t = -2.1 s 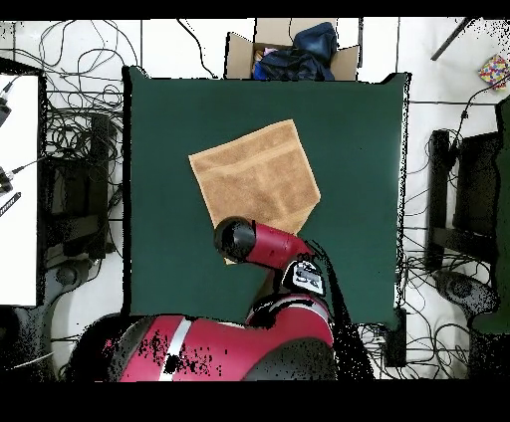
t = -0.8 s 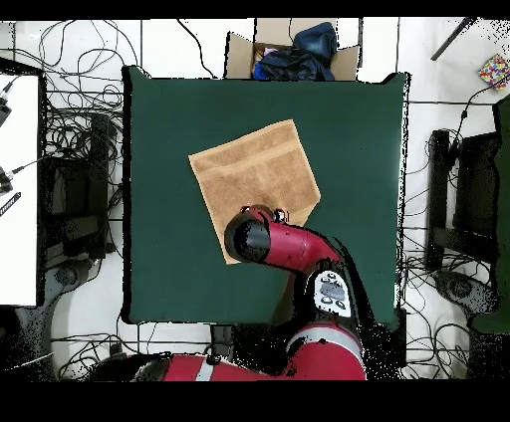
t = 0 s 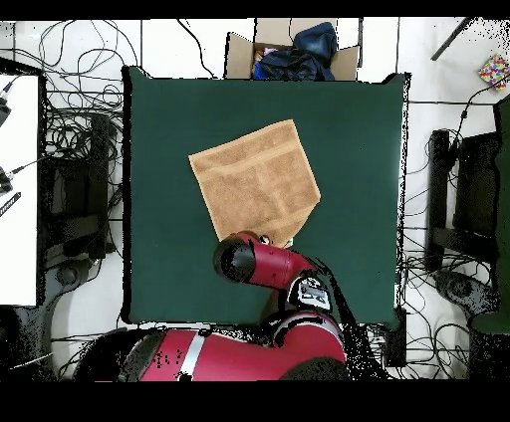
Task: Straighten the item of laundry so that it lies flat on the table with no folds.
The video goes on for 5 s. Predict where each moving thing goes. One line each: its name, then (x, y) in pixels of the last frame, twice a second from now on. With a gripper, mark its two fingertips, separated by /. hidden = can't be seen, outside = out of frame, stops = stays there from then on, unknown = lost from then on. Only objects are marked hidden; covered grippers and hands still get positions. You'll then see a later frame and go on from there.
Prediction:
tan towel: (255, 190) (255, 190) (255, 190) (254, 191) (254, 191) (254, 191) (254, 191) (250, 191) (244, 191) stops
gripper: (247, 239)/(260, 240) (239, 250)/(252, 250) (237, 250)/(250, 250) (240, 249)/(240, 249) (240, 249)/(240, 249) (239, 249)/(239, 249) (238, 248)/(238, 248) (227, 245)/(227, 245) (204, 240)/(204, 240) (202, 240)/(202, 240) (198, 239)/(198, 239)

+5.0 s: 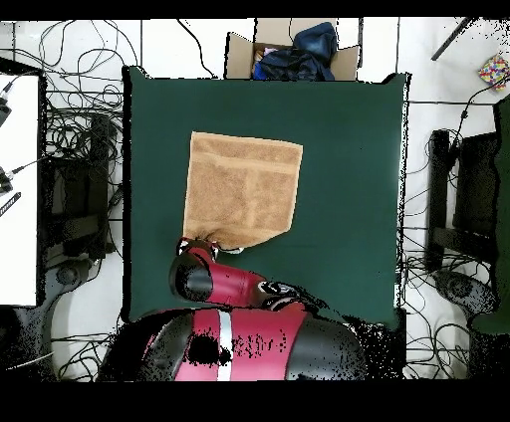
tan towel: (241, 191) (237, 190) (231, 190) (228, 192) (220, 198) (211, 206) (213, 207) stops
gripper: (198, 239)/(198, 239) (191, 236)/(191, 236) (181, 233)/(181, 233) (174, 233)/(174, 233) (166, 241)/(166, 241) (158, 251)/(158, 251) (166, 254)/(166, 254) (170, 257)/(170, 257) (170, 259)/(170, 259) (160, 257)/(172, 260) (159, 252)/(172, 257)

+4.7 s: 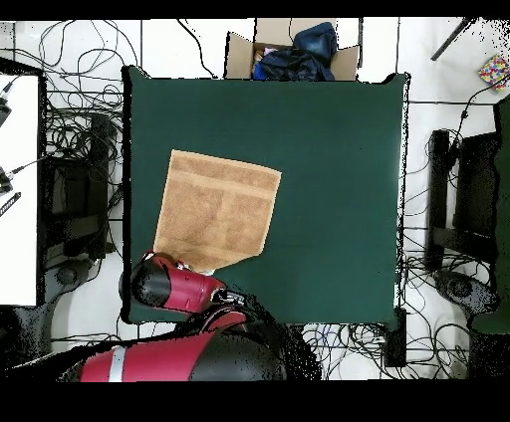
gripper: (160, 256)/(173, 260) (158, 251)/(172, 255) (170, 251)/(183, 256) (206, 248)/(219, 254) (235, 242)/(247, 248) (258, 237)/(270, 241) (257, 237)/(270, 239) (255, 233)/(268, 234) (245, 205)/(258, 205) (245, 201)/(258, 201) (264, 236)/(278, 239)

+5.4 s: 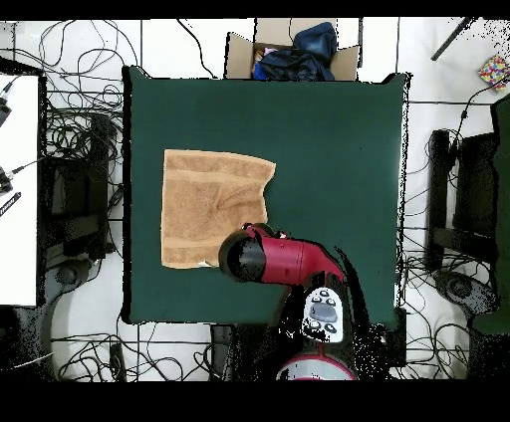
tan towel: (214, 208) (214, 208) (214, 208) (215, 207) (217, 206) (217, 206) (218, 205) (227, 204) (245, 201) (265, 200) (291, 208)
gripper: (264, 229)/(278, 232) (246, 221)/(260, 225) (223, 206)/(237, 208) (227, 190)/(241, 194) (242, 185)/(255, 189) (243, 181)/(256, 186) (250, 181)/(251, 181) (258, 181)/(258, 181) (282, 182)/(282, 182) (303, 182)/(303, 182) (340, 201)/(340, 201)

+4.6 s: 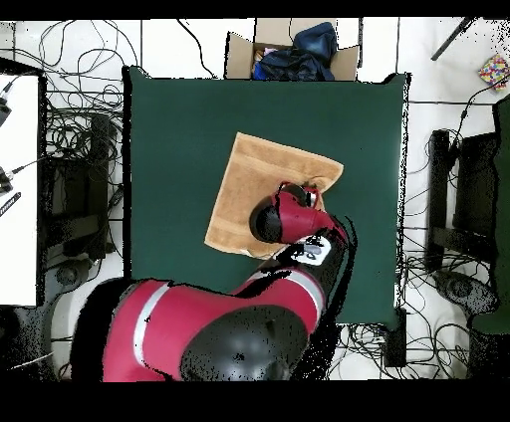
tan towel: (271, 200) (300, 212) (320, 220) (319, 220) (316, 223) (309, 228) (303, 233) (293, 239) (288, 240) (280, 239) (274, 238)
gripper: (310, 184)/(310, 184) (350, 208)/(350, 208) (362, 221)/(362, 221) (360, 221)/(360, 221) (358, 224)/(358, 224) (348, 236)/(348, 236) (340, 245)/(340, 245) (333, 253)/(333, 253) (320, 255)/(332, 261) (296, 246)/(308, 250) (289, 242)/(302, 245)

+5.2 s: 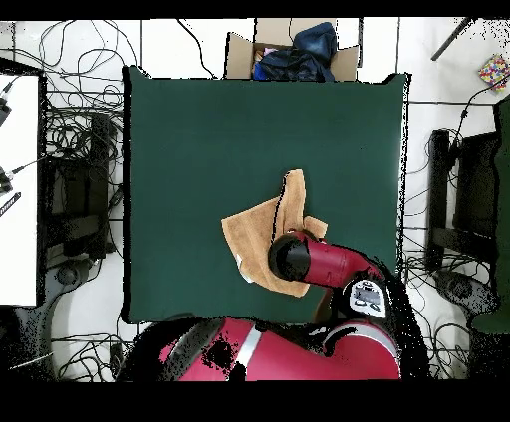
gripper: (305, 236)/(318, 239) (332, 226)/(344, 230) (336, 223)/(349, 228) (344, 210)/(356, 216) (345, 200)/(358, 207) (334, 200)/(346, 206) (327, 208)/(340, 213) (328, 213)/(340, 218) (323, 224)/(336, 228) (320, 232)/(333, 235) (320, 232)/(332, 235)

